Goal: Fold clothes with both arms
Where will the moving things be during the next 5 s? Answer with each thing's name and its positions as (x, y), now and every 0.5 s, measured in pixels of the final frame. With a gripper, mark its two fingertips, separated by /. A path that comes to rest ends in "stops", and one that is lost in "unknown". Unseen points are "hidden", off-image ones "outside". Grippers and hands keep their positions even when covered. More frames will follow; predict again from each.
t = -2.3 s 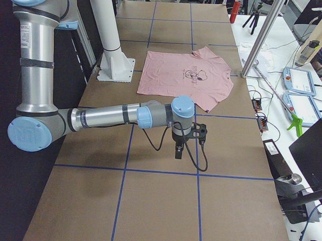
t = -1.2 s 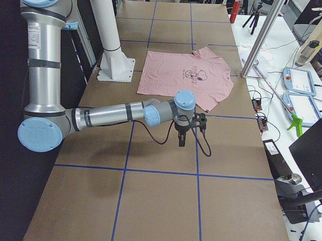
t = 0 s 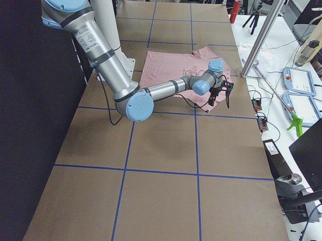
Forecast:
robot's left gripper: outside outside outside outside outside outside outside outside outside outside (191, 10)/(189, 13)
robot's right gripper: (216, 96)/(212, 106) (219, 98)/(215, 106) (217, 102)/(213, 110) (214, 106)/(209, 113) (211, 108)/(208, 113) (210, 109)/(207, 113) (208, 110)/(208, 111) (209, 97)/(209, 97) (211, 89)/(211, 90) (212, 85)/(209, 89) (214, 81)/(209, 90)

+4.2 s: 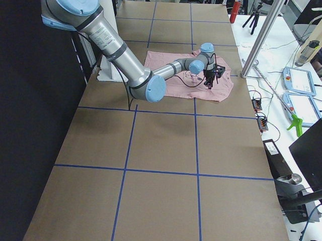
robot's left gripper: outside outside/(184, 2) (195, 21)/(194, 24) (201, 38)/(201, 42) (203, 44)/(204, 48) (206, 46)/(206, 49) (206, 48)/(206, 50) (207, 48)/(207, 48) (207, 53)/(207, 53) (210, 56)/(210, 57) (205, 52)/(206, 55)
robot's right gripper: (211, 88)/(210, 89) (214, 81)/(210, 88) (214, 83)/(208, 93) (210, 86)/(203, 97) (208, 88)/(201, 99) (208, 88)/(201, 100) (208, 88)/(202, 99) (209, 88)/(202, 99) (209, 89)/(202, 100) (209, 90)/(202, 101) (206, 85)/(199, 96)

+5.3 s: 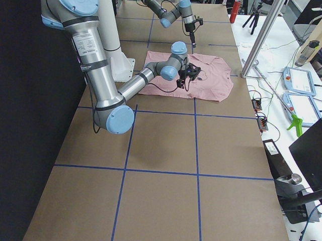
robot's left gripper: (194, 46)/(195, 48) (185, 41)/(185, 43) (185, 41)/(185, 43) (184, 41)/(185, 43) (184, 42)/(185, 43) (184, 43)/(184, 45) (183, 44)/(184, 46) (176, 48)/(177, 50) (153, 50)/(154, 53) (146, 51)/(147, 55) (146, 52)/(147, 56)
robot's right gripper: (190, 79)/(183, 88) (159, 80)/(152, 88) (149, 84)/(142, 90) (146, 87)/(139, 92) (143, 89)/(136, 94) (139, 92)/(135, 95) (137, 93)/(137, 93) (137, 91)/(137, 91) stops

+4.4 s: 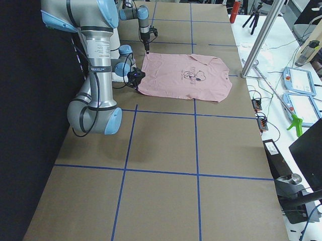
pink Snoopy T-shirt: (185, 77) (185, 77) (185, 77) (185, 77) (183, 76) (181, 75) (186, 76) (190, 76) (195, 76) (198, 76) (200, 75)
robot's left gripper: (146, 51)/(148, 55) (146, 52)/(147, 56) (146, 53)/(147, 56) (146, 54)/(146, 56) (146, 54)/(146, 54) (141, 48)/(141, 48) (144, 43)/(144, 43) (167, 44)/(167, 44) (191, 49)/(191, 49) (204, 47)/(204, 47) (208, 50)/(208, 50)
robot's right gripper: (137, 90)/(137, 90) (138, 90)/(137, 91) (138, 91)/(137, 91) (138, 90)/(137, 91) (138, 91)/(138, 91) (136, 87)/(136, 87) (142, 80)/(142, 80) (166, 79)/(166, 79) (193, 88)/(193, 88) (208, 92)/(208, 92) (212, 94)/(212, 94)

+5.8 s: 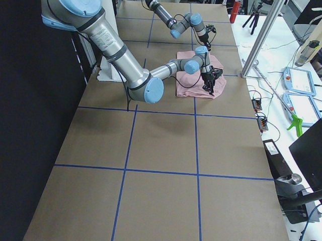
pink Snoopy T-shirt: (200, 75) (200, 75) (200, 75) (200, 75) (200, 75) (200, 75) (196, 77) (187, 80) (177, 82) (166, 85) (165, 85)
robot's left gripper: (209, 51)/(209, 51) (208, 51)/(210, 52) (208, 51)/(209, 52) (208, 51)/(209, 52) (208, 51)/(209, 52) (207, 51)/(209, 52) (207, 51)/(209, 52) (207, 51)/(209, 51) (204, 49)/(205, 50) (187, 46)/(188, 46) (169, 52)/(171, 53)
robot's right gripper: (212, 93)/(211, 94) (208, 86)/(205, 91) (188, 85)/(183, 91) (181, 89)/(176, 94) (180, 92)/(176, 97) (180, 93)/(177, 96) (177, 91)/(177, 91) (159, 85)/(159, 85) (131, 82)/(131, 82) (138, 75)/(132, 80) (163, 72)/(153, 80)

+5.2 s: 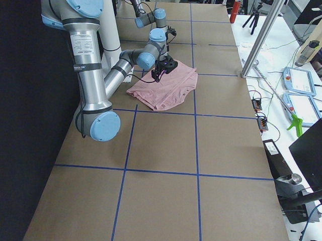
pink Snoopy T-shirt: (165, 85) (165, 85) (165, 85) (165, 85) (165, 85) (165, 85) (165, 85) (166, 83) (173, 79) (183, 73) (189, 70)
robot's left gripper: (165, 54)/(167, 56) (163, 56)/(165, 59) (165, 56)/(167, 59) (166, 57)/(168, 59) (166, 57)/(168, 59) (166, 58)/(167, 59) (167, 59)/(167, 59) (171, 54)/(171, 54) (184, 49)/(184, 49) (208, 50)/(208, 50) (213, 50)/(214, 51)
robot's right gripper: (168, 72)/(158, 80) (170, 73)/(160, 81) (170, 73)/(160, 81) (170, 74)/(160, 82) (170, 74)/(160, 82) (170, 74)/(160, 82) (170, 74)/(160, 82) (170, 74)/(160, 82) (171, 74)/(161, 82) (172, 70)/(163, 78) (171, 66)/(162, 74)

